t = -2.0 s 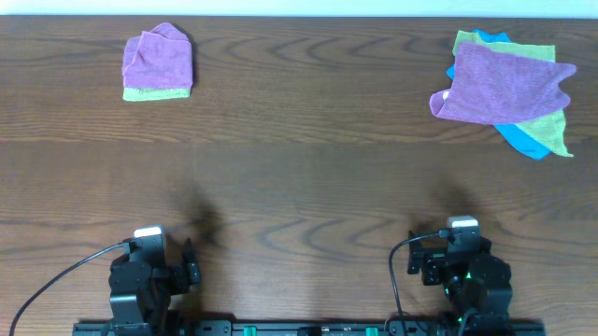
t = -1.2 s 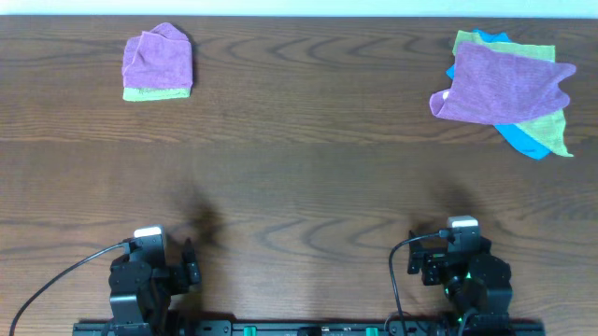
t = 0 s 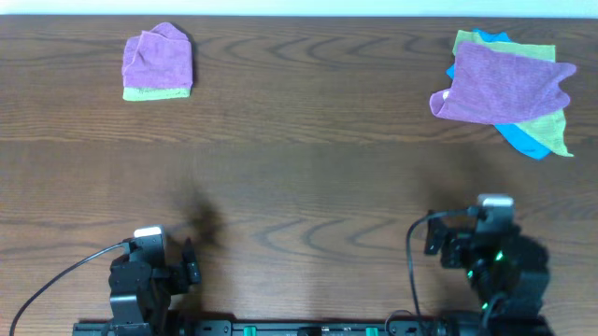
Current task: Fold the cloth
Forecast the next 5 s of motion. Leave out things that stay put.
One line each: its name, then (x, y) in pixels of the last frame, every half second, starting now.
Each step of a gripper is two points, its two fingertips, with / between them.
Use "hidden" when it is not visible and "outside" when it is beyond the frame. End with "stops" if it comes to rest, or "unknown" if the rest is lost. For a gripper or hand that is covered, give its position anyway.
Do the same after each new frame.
purple cloth: (502, 86) (502, 86) (502, 86) (502, 86) (502, 86) (502, 86) (501, 85) (475, 86) (430, 103) (318, 131) (223, 129)
robot's right gripper: (431, 209)/(484, 210) (452, 154)/(506, 164) (478, 95)/(527, 111) (470, 80)/(515, 94) (444, 100)/(482, 112) (440, 95)/(476, 106) (453, 105)/(458, 107) (448, 98)/(448, 98) (413, 91)/(413, 91) (303, 120)/(303, 120) (239, 104)/(239, 104)

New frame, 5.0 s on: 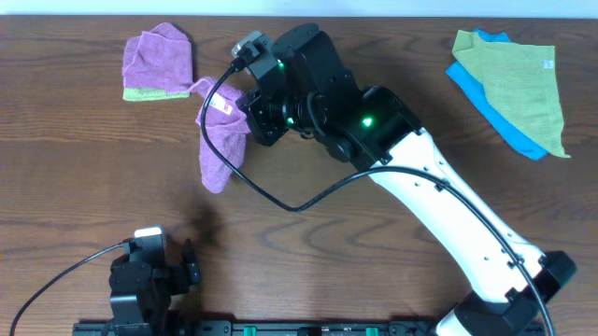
purple cloth: (223, 129) (291, 130) (349, 133) (349, 133) (349, 133) (349, 133) (349, 133) (349, 133) (347, 133) (343, 133) (340, 133)
robot's left gripper: (140, 249)/(188, 242) (140, 249)/(188, 242) (141, 247)/(188, 240) (168, 219)/(212, 218) (193, 177)/(231, 171) (228, 162)/(249, 140) (243, 157)/(263, 133) (242, 157)/(262, 132) (240, 169)/(259, 140) (247, 160)/(262, 131) (261, 145)/(276, 117)
robot's right gripper: (239, 104)/(239, 104) (313, 97)/(313, 97) (394, 95)/(441, 95) (370, 90)/(412, 85) (398, 97)/(437, 101) (393, 107)/(427, 114) (394, 115)/(414, 120) (401, 119)/(401, 119) (396, 124)/(396, 124) (376, 137)/(376, 137) (375, 140)/(375, 140)

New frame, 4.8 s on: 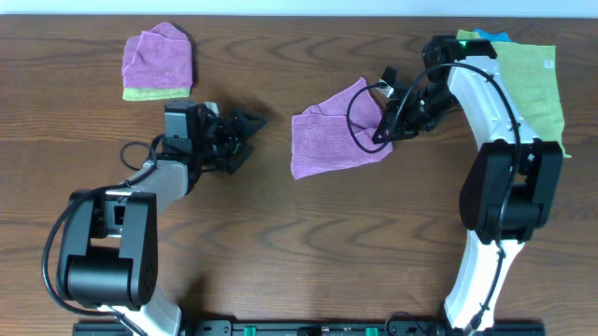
purple cloth: (340, 133) (339, 133) (339, 133) (340, 133) (339, 133) (339, 133) (340, 133) (341, 133) (339, 133) (336, 132) (330, 127)
robot's left gripper: (251, 149)/(264, 120) (268, 140)/(284, 112) (287, 130)/(300, 102) (298, 133)/(313, 105) (283, 125)/(297, 100) (299, 134)/(315, 111) (289, 133)/(305, 110) (301, 141)/(319, 119) (311, 124)/(312, 123) (305, 115)/(305, 114) (293, 92)/(293, 92)
robot's right gripper: (375, 141)/(375, 141) (375, 139)/(375, 139) (374, 138)/(374, 138) (374, 138)/(374, 138) (374, 138)/(374, 138) (374, 138)/(374, 138) (374, 138)/(374, 138) (374, 137)/(374, 137) (374, 137)/(374, 137) (374, 135)/(374, 135) (371, 109)/(371, 109)

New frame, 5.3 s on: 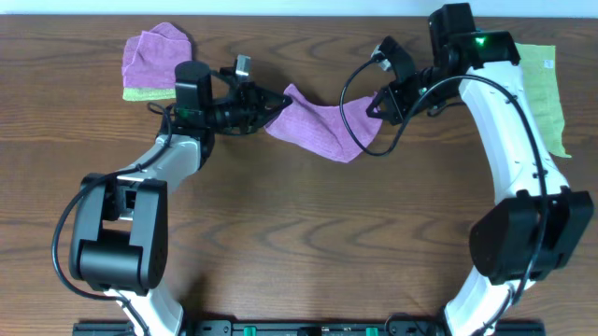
purple cloth: (327, 124) (327, 138) (320, 157) (317, 161) (314, 162) (312, 163) (311, 161) (310, 158) stops
robot's left gripper: (290, 100)/(290, 100) (278, 131)/(279, 131) (264, 171)/(264, 171) (256, 196)/(256, 195) (252, 180)/(253, 180) (247, 151)/(247, 151) (248, 144)/(249, 144) (249, 145)/(250, 144) (244, 140)/(245, 140) (244, 139)/(245, 139) (233, 141)/(249, 135)
robot's right gripper: (368, 113)/(368, 113) (371, 147)/(371, 147) (369, 165)/(369, 165) (371, 193)/(371, 193) (369, 170)/(369, 170) (371, 144)/(371, 144) (372, 134)/(372, 134) (370, 130)/(370, 130) (362, 133)/(362, 133) (364, 134)/(364, 134) (359, 136)/(370, 132)

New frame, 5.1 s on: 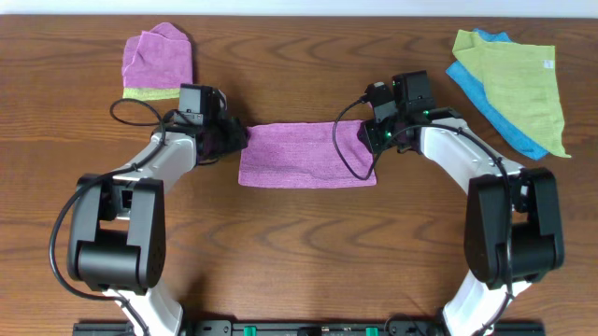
robot's left gripper: (230, 141)/(247, 135) (221, 125)/(243, 116) (251, 131)/(252, 131) (261, 143)/(262, 143) (260, 149)/(260, 149) stops
robot's right gripper: (359, 136)/(371, 131) (351, 128)/(379, 122) (359, 131)/(393, 138) (355, 159)/(386, 171) (354, 171)/(381, 183) (353, 168)/(379, 179) (352, 165)/(377, 177) (352, 163)/(377, 175) (351, 160)/(367, 167) (343, 157)/(355, 161) (348, 157)/(348, 157)

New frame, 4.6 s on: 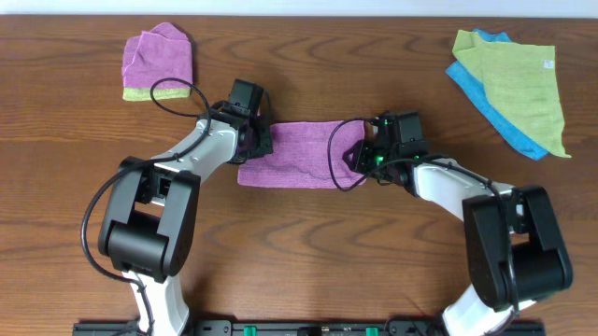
purple cloth: (304, 155) (299, 153) (292, 152) (282, 152) (276, 152) (272, 153) (268, 153) stops
robot's left gripper: (258, 147)/(259, 147) (258, 147)/(259, 147) (258, 148)/(259, 147) (254, 142)/(255, 142) (231, 135)/(231, 135) (214, 132)/(215, 131) (199, 129)/(200, 129) (198, 129)/(199, 129) (196, 129)/(197, 129) (194, 127)/(194, 127) (183, 128)/(184, 127)
robot's right gripper: (344, 157)/(354, 161) (348, 157)/(348, 157) (322, 145)/(322, 145) (307, 142)/(307, 142) (296, 141)/(296, 141) (282, 138)/(282, 138) (269, 145)/(269, 145) (261, 143)/(261, 143) (249, 153)/(261, 148) (236, 156)/(252, 150) (226, 151)/(245, 142)

